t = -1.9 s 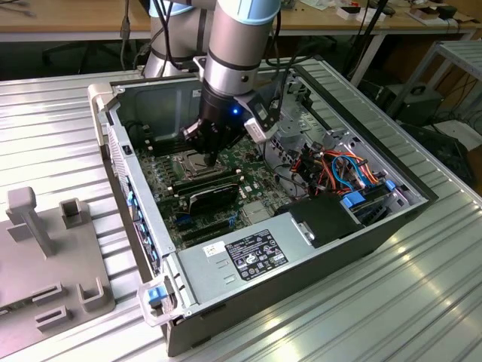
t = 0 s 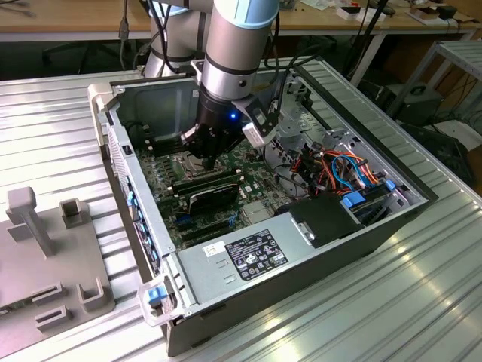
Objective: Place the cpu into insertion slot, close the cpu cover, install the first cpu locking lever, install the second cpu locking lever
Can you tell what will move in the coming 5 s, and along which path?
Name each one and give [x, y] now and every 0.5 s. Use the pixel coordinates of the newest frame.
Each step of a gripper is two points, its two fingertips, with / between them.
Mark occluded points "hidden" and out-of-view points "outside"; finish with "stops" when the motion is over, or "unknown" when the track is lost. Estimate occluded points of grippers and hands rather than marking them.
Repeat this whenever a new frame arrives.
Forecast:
gripper: [209, 165]/[209, 165] [209, 165]/[209, 165] [208, 165]/[208, 165] [207, 167]/[206, 167] [204, 169]/[204, 169] [201, 171]/[200, 171] [197, 173]/[197, 173] [195, 174]/[195, 174] stops

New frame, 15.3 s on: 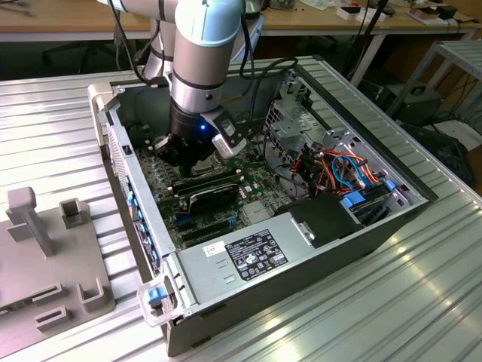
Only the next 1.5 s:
gripper: [187, 171]/[187, 171] [188, 168]/[188, 168] [199, 166]/[198, 166] [206, 163]/[206, 163]

